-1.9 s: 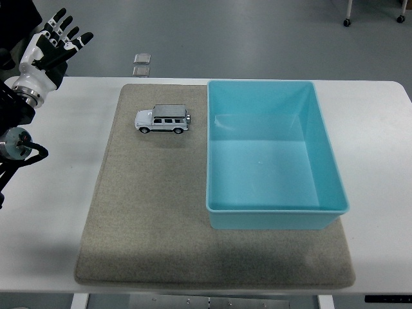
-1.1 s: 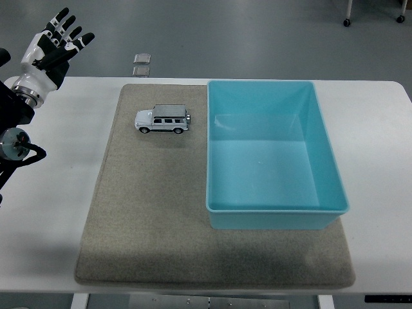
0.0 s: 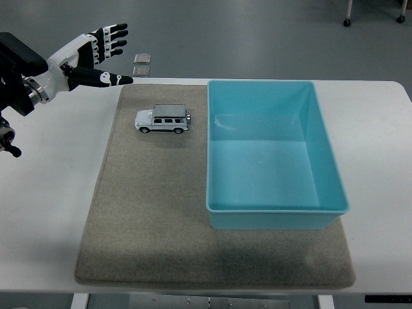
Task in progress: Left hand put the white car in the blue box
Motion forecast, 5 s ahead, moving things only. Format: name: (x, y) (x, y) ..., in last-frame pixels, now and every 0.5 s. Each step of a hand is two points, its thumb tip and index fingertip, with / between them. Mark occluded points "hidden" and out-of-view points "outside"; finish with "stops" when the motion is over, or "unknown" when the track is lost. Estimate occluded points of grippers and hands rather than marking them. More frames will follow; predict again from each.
white toy car: (163, 119) (163, 119) (163, 119) (163, 119) (163, 119) (163, 119) (163, 119) (162, 120) (163, 120) (153, 103) (177, 79)
left robot hand: (132, 80)/(126, 26) (145, 98)/(148, 44) (148, 125)/(164, 74) (154, 136)/(174, 92) (158, 132)/(177, 96) (160, 131)/(179, 99) (161, 133)/(179, 104) (163, 133)/(178, 107) (164, 132)/(177, 107) (155, 115)/(167, 89) (178, 92)/(194, 65)

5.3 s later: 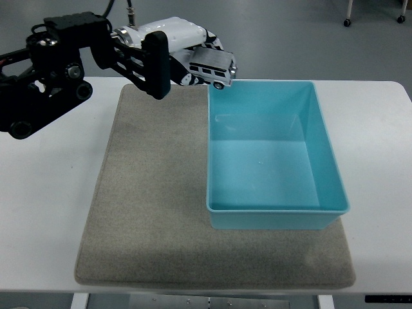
white toy car: (203, 66) (261, 137) (255, 166) (257, 167) (252, 173) (248, 174) stops
left robot hand: (202, 81)/(223, 52) (254, 149)/(282, 125) (249, 175)/(277, 157) (251, 176)/(279, 159) (254, 167)/(293, 144) (263, 122)/(294, 67) (223, 49)/(217, 10) (162, 22)/(136, 4) (119, 33)/(91, 13) (114, 46)/(87, 26) (106, 42)/(79, 23)

